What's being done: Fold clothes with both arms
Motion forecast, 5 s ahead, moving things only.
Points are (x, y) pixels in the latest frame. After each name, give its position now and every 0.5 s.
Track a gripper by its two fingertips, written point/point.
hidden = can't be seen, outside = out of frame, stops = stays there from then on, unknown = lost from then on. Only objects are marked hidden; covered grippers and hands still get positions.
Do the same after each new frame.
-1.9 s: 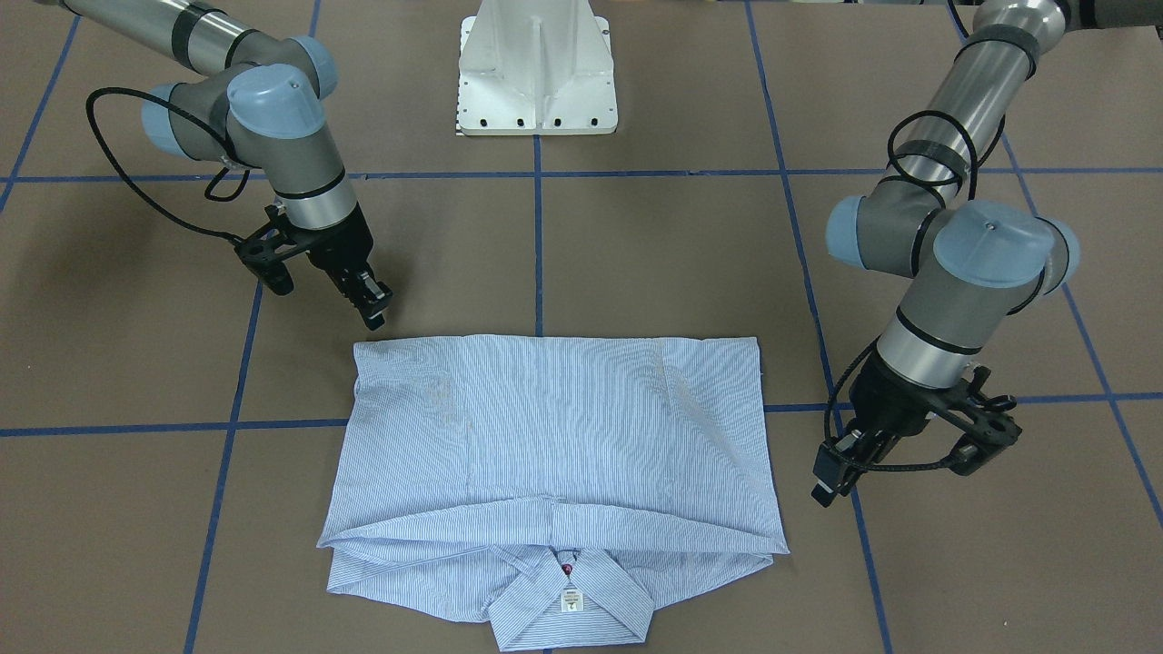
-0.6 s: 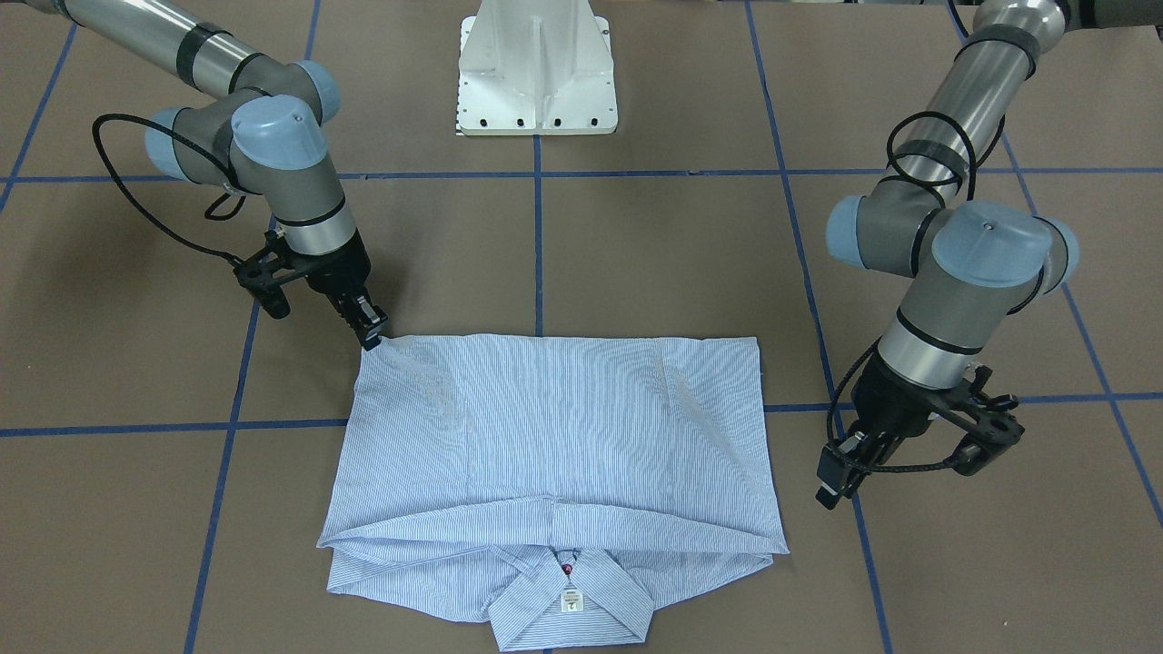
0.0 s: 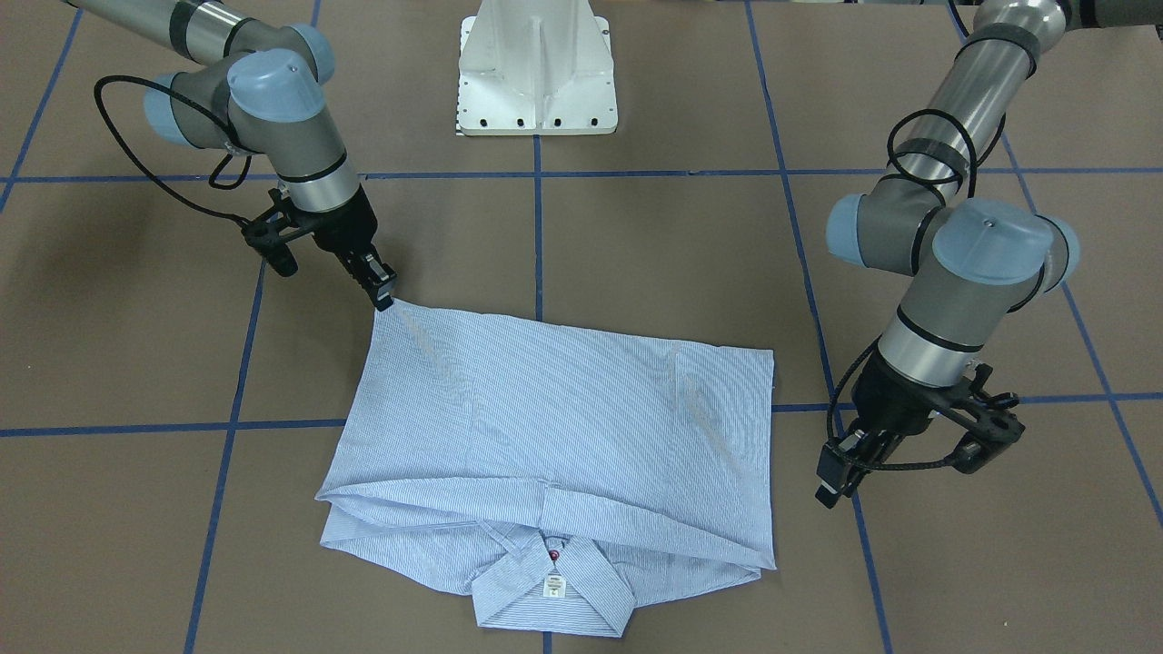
light blue striped shirt: (552, 458) (501, 360) (465, 289) (460, 270) (460, 269) (460, 269) (460, 269) (460, 269) (470, 276) (482, 285) (501, 303)
robot's left gripper: (842, 493)/(825, 503) (814, 472)/(796, 480) (765, 392)/(745, 396) (733, 301)/(710, 302) (702, 270)/(675, 272) (690, 273)/(662, 272) (688, 280)/(659, 279) (690, 289)/(662, 289) (682, 292)/(660, 292) (671, 291)/(671, 291) (697, 409)/(696, 409)
robot's right gripper: (385, 308)/(385, 308) (386, 194)/(386, 194) (404, 91)/(402, 90) (397, 99)/(368, 79) (389, 211)/(359, 178) (394, 253)/(364, 218) stops

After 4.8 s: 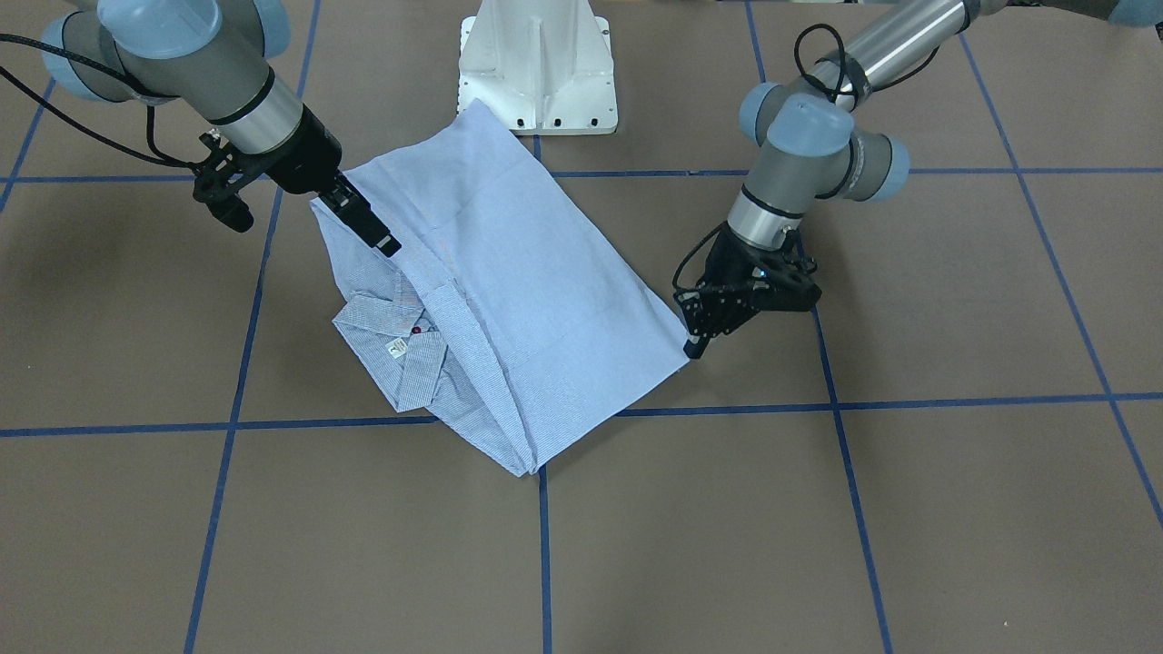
light blue striped shirt: (491, 291) (522, 329) (551, 365) stops
robot's left gripper: (690, 356)/(689, 356) (709, 501)/(706, 501) (732, 521)/(703, 524) (793, 403)/(765, 399) (820, 347)/(794, 340) (822, 342)/(795, 335) (821, 341)/(794, 334) (824, 338)/(797, 331) stops
robot's right gripper: (395, 251)/(364, 216) (390, 255)/(360, 219) (413, 266)/(383, 235) (492, 238)/(442, 220) (491, 225)/(431, 225) (472, 223)/(414, 228) (433, 238)/(374, 245) (397, 235)/(336, 242) (422, 243)/(359, 250) (462, 268)/(401, 275) (439, 289)/(378, 296)

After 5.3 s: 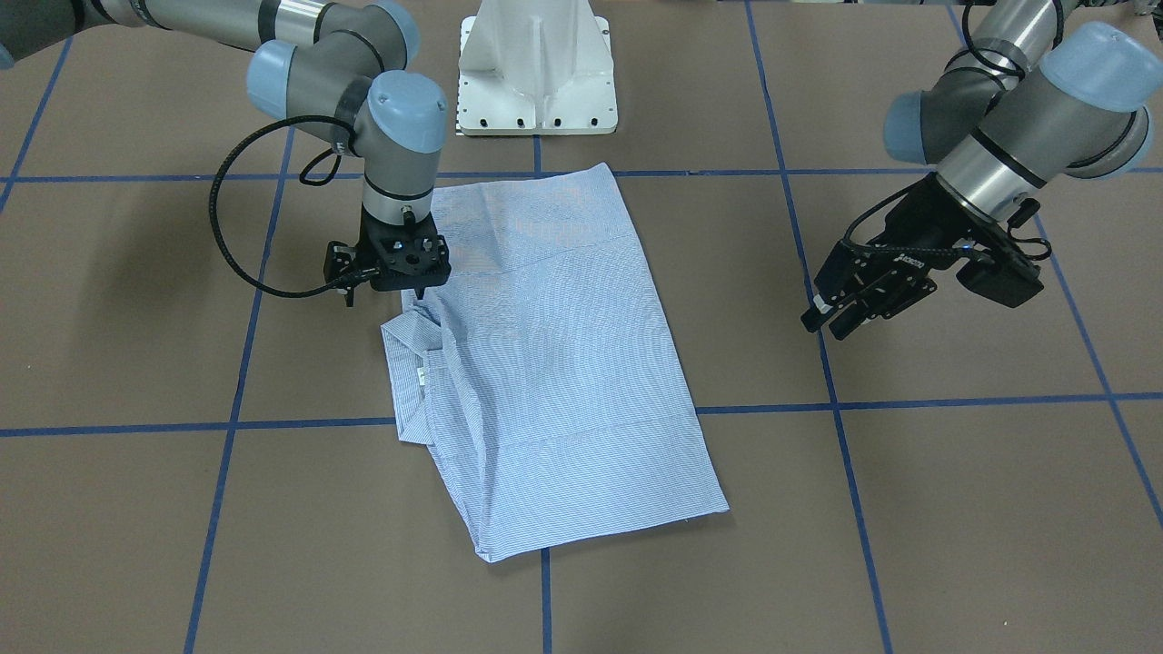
robot's left gripper: (833, 335)/(807, 327) (835, 335)/(809, 328) (835, 335)/(809, 328) (836, 336)/(810, 328) (844, 337)/(818, 329) (855, 335)/(830, 328) stops
robot's right gripper: (416, 295)/(353, 302) (418, 291)/(352, 300) (467, 312)/(402, 319) (447, 367)/(381, 375) (405, 365)/(335, 375) (442, 292)/(373, 287) (453, 249)/(405, 224) (440, 235)/(409, 203) (434, 221)/(405, 190) (442, 217)/(416, 187) (441, 217)/(417, 191)

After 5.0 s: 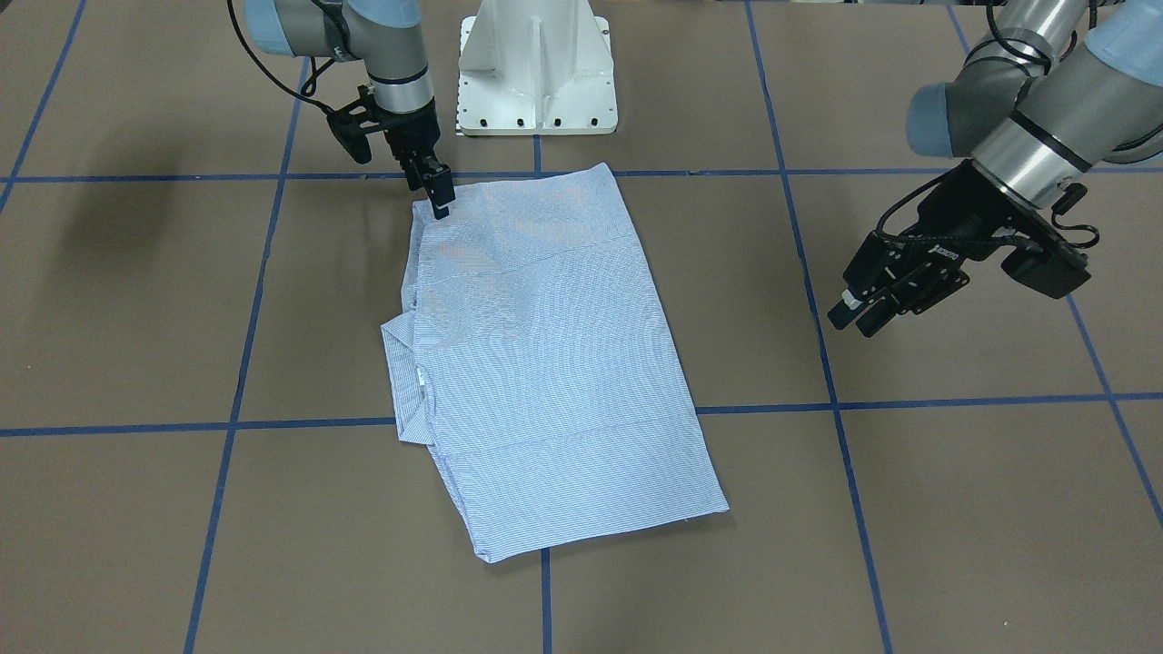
light blue striped shirt: (551, 365) (551, 365) (548, 360) (543, 353) stops
robot's left gripper: (861, 332)/(834, 324) (861, 331)/(834, 323) (864, 325)/(837, 316) (832, 268)/(811, 263) (695, 194)/(678, 194) (643, 165)/(627, 168) (632, 163)/(617, 167) (624, 161)/(609, 166) (622, 160)/(609, 164) (620, 164)/(613, 166) (606, 145)/(606, 145)
robot's right gripper: (441, 217)/(417, 191) (436, 213)/(425, 201) (433, 203)/(432, 202) (440, 187)/(440, 186) (443, 174)/(443, 173) (444, 173)/(444, 172) (446, 170)/(446, 169) (446, 168)/(446, 168) (447, 168)/(446, 167) (448, 167)/(447, 167) (447, 158)/(447, 158)

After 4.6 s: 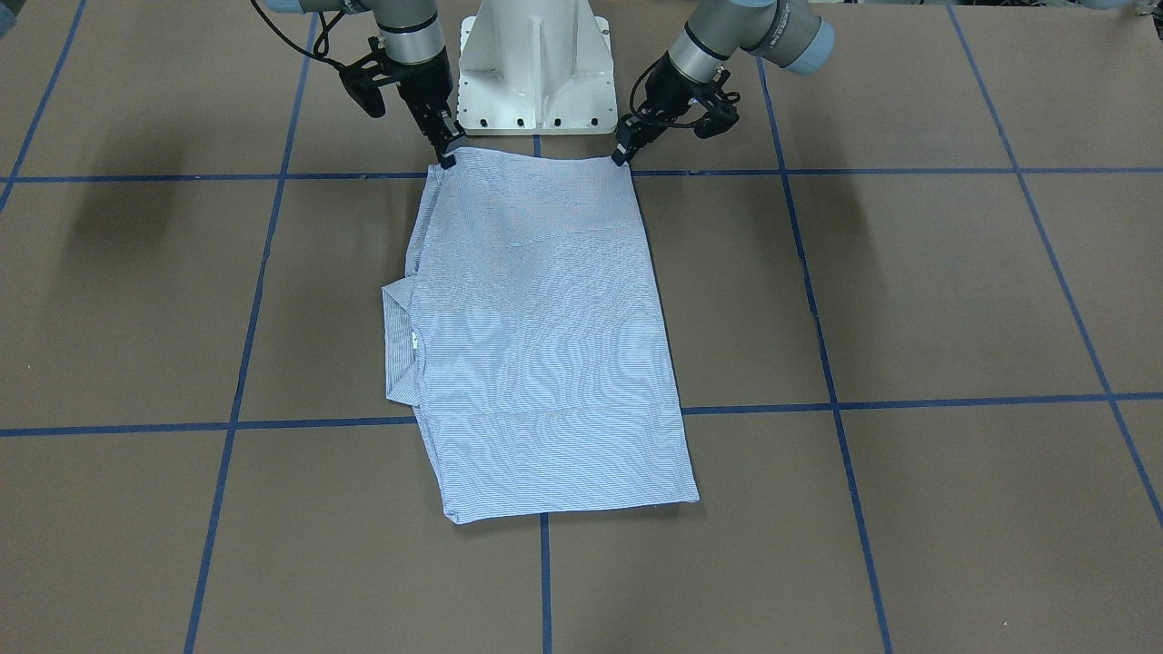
light blue striped shirt: (538, 342) (539, 347) (539, 353) (540, 359) (541, 386) (548, 410) (554, 433) (552, 451) stops
robot's left gripper: (619, 164)/(613, 165) (604, 142)/(604, 142) (612, 148)/(612, 148) (626, 213)/(625, 213) (644, 293)/(643, 293) (664, 387)/(664, 387) (665, 443)/(665, 444) (693, 495)/(692, 495) (737, 498)/(698, 522) (764, 484)/(714, 504) (888, 446)/(821, 438)
robot's right gripper: (448, 167)/(448, 166) (447, 157)/(446, 156) (437, 177)/(436, 177) (427, 245)/(426, 244) (441, 323)/(441, 322) (454, 414)/(453, 413) (456, 456)/(455, 455) (451, 483)/(449, 481) (459, 530)/(422, 490) (432, 530)/(375, 483) (259, 496)/(191, 468)

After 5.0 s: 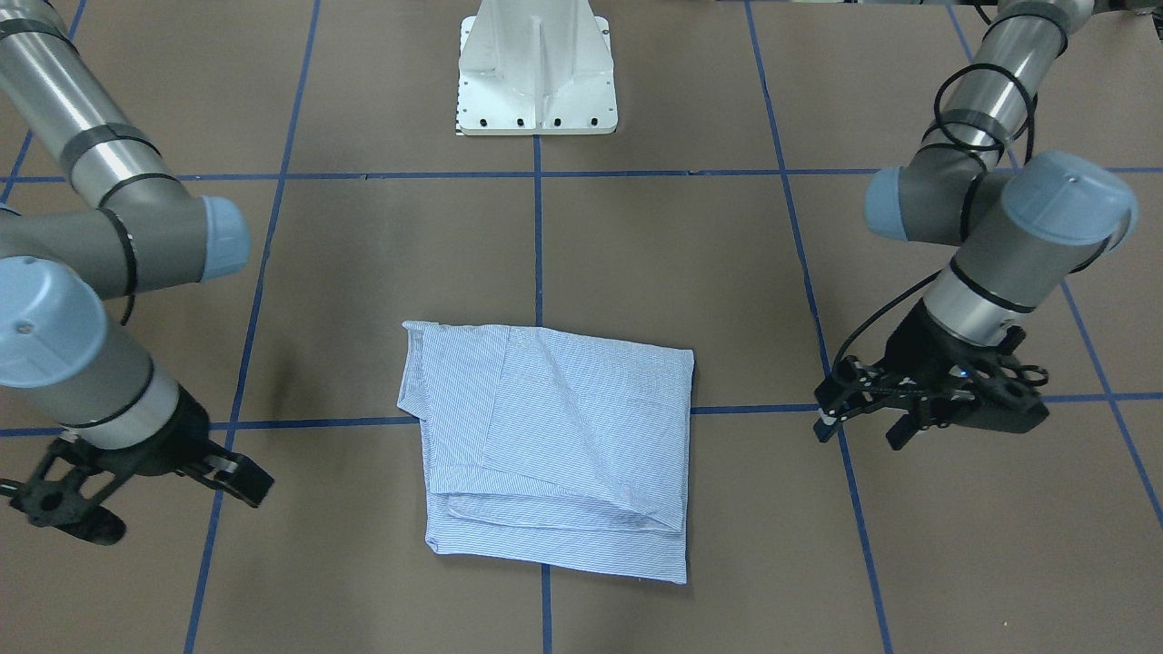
robot's left gripper: (880, 447)/(814, 440) (1059, 407)/(976, 382) outside/(1134, 318) outside outside outside outside stops
robot's right gripper: (269, 499)/(201, 470) (71, 420)/outside outside outside outside outside outside outside outside outside outside

